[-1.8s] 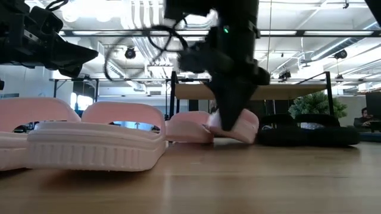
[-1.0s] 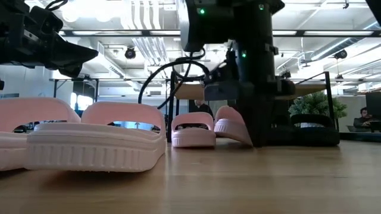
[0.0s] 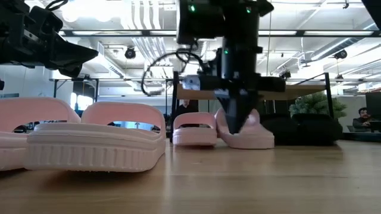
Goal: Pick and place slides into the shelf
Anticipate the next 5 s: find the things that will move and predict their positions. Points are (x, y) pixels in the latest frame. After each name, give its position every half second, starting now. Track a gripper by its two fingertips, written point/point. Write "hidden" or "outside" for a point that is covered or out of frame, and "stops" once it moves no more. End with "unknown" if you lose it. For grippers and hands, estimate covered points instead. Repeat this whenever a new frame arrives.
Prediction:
robot's left gripper: (96, 58)/(96, 58) (96, 58)/(96, 58) (96, 58)/(96, 58) (96, 58)/(96, 58) (97, 41)/(97, 41) (96, 18)/(96, 18) (87, 12)/(87, 12) outside (90, 11)/(90, 11) (33, 7)/(33, 7) (28, 25)/(26, 25)
robot's right gripper: (234, 132)/(235, 132) (202, 91)/(202, 91) (144, 38)/(150, 44) (134, 93)/(150, 89) (146, 39)/(166, 45) (170, 12)/(190, 22) (187, 20)/(207, 29) outside/(218, 12) (203, 5)/(219, 12) (247, 48)/(258, 47) (283, 48)/(295, 47)

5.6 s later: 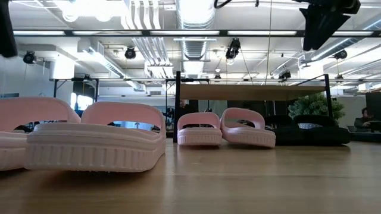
pink slide sandal: (18, 134) (18, 134) (20, 133) (24, 127) (77, 39) (173, 9) (216, 30) (215, 67) (218, 74) (215, 76) (215, 76)
robot's left gripper: (7, 56)/outside (27, 85)/(14, 95) (47, 104)/(41, 117) (54, 119)/(53, 120) (78, 16)/(78, 16) outside (206, 40)/(206, 40) (210, 62)/(210, 62) (213, 70)/(214, 71) (215, 65)/(220, 69) (205, 26)/(208, 28)
robot's right gripper: (306, 51)/(314, 50) (311, 47)/(318, 46) (310, 47)/(318, 47) (308, 46)/(318, 47) (293, 22)/(303, 28) outside outside outside outside outside outside

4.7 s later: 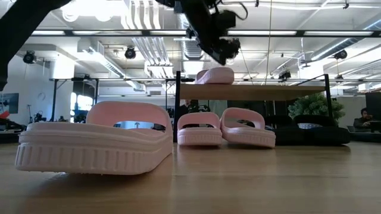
pink slide sandal: (96, 139) (96, 139) (96, 139) (96, 139) (96, 139) (96, 139) (97, 131) (100, 117) (95, 68) (161, 15) (184, 13)
robot's left gripper: (218, 54)/(223, 58) (173, 27)/(170, 31) (104, 47)/(93, 45) (69, 100)/(63, 99) (67, 46)/(68, 37) (61, 19)/(58, 8) (57, 36)/(53, 27) (57, 34)/(52, 26) (57, 32)/(52, 24) (58, 33)/(53, 24) (68, 26)/(64, 16)
robot's right gripper: outside outside outside outside (242, 6)/(250, 21) (170, 62)/(186, 69) (136, 97)/(153, 92) (133, 124)/(148, 115) (131, 98)/(133, 98) (173, 3)/(173, 3) outside

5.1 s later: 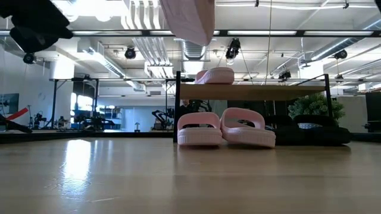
pink slide sandal: (189, 13) (215, 19) (254, 46) (260, 61) (258, 74) (261, 77) stops
robot's left gripper: (72, 27)/(69, 17) (75, 27)/(73, 17) (89, 38)/(89, 30) (111, 18)/(111, 10) (119, 26)/(120, 18) (122, 28)/(123, 20) (133, 16)/(133, 8) (177, 27)/(177, 27) (189, 61)/(189, 61) (193, 74)/(193, 74) (203, 78)/(203, 78)
robot's right gripper: (199, 5)/(200, 5) (218, 21)/(218, 20) (253, 44)/(253, 44) (257, 69)/(257, 68) (250, 77)/(250, 77) (253, 81)/(252, 78) (258, 62)/(258, 57) (269, 36)/(269, 36) (280, 31)/(280, 31) (281, 34)/(281, 34) (282, 35)/(282, 35)

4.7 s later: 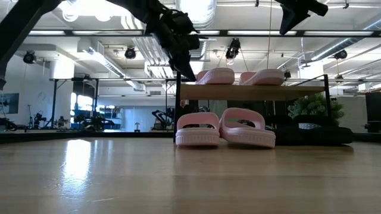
pink slide sandal: (215, 77) (224, 75) (228, 75) (230, 76) (227, 77) (227, 77) (227, 77) (224, 77) (221, 77) stops
robot's left gripper: (195, 80)/(195, 80) (208, 73)/(208, 73) (210, 74)/(210, 74) (209, 76)/(209, 76) (192, 81)/(192, 81) (192, 68)/(192, 68) (189, 81)/(189, 81) (184, 84)/(184, 84) stops
robot's right gripper: (282, 34)/(282, 34) (282, 35)/(282, 35) (283, 36)/(283, 36) (283, 36)/(283, 36) (291, 40)/(291, 40) (315, 57)/(315, 57) (319, 75)/(319, 75) (314, 66)/(314, 66) (320, 65)/(325, 64) (316, 70)/(324, 69) (312, 80)/(320, 79)

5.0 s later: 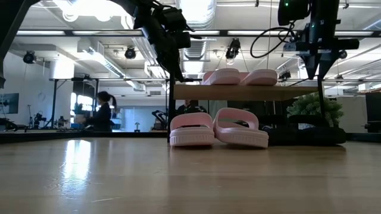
robot's right gripper: (312, 80)/(320, 79) (325, 80)/(327, 80) (326, 78)/(326, 78) (314, 70)/(323, 69) (311, 75)/(318, 74) (311, 81)/(318, 80) (316, 82)/(318, 81) (322, 79)/(324, 79) (327, 77)/(330, 77) (324, 67)/(329, 67) (334, 60)/(342, 61)

